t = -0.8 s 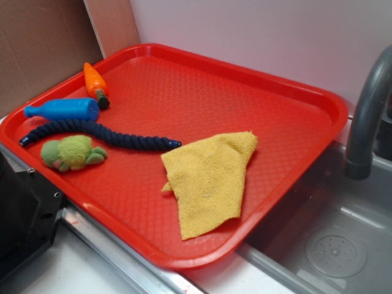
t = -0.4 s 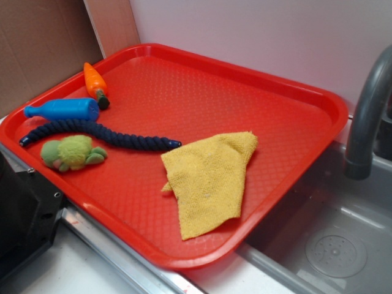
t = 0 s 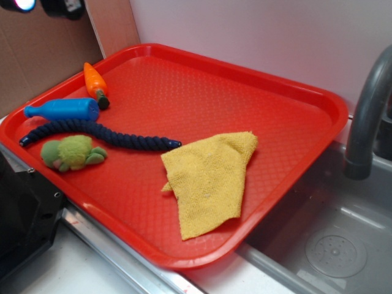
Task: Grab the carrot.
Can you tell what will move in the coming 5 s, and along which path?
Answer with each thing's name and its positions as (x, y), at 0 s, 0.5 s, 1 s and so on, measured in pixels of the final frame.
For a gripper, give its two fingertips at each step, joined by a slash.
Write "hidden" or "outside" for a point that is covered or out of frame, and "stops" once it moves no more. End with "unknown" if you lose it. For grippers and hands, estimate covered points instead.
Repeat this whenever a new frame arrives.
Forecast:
orange toy carrot: (96, 85) (96, 85) (96, 85) (96, 85) (96, 85) (96, 85) (96, 85) (101, 80) (89, 80) (84, 80) (83, 80)
robot's right gripper: (41, 13)/(80, 18) (42, 37)/(91, 37) (48, 40)/(96, 37) (90, 60)/(131, 55) (86, 69)/(124, 65) (86, 82)/(124, 80) (93, 95)/(118, 96) (93, 67)/(104, 67) (69, 44)/(84, 45) (45, 46)/(83, 52) (69, 47)/(104, 59)

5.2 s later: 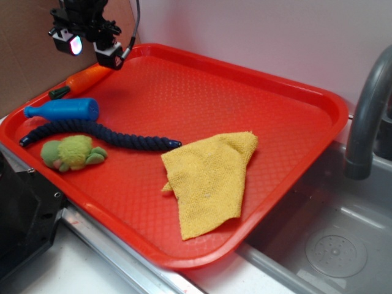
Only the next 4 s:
orange toy carrot: (83, 80) (83, 80) (83, 80) (84, 80) (89, 81) (101, 82) (108, 75) (84, 26) (75, 1)
robot's right gripper: (83, 51)/(117, 63) (84, 50)/(117, 62) (63, 65)/(94, 76) (73, 68)/(102, 79) (86, 84)/(115, 95) (95, 96)/(119, 103) (102, 92)/(123, 97) (82, 46)/(102, 51) (94, 1)/(112, 6)

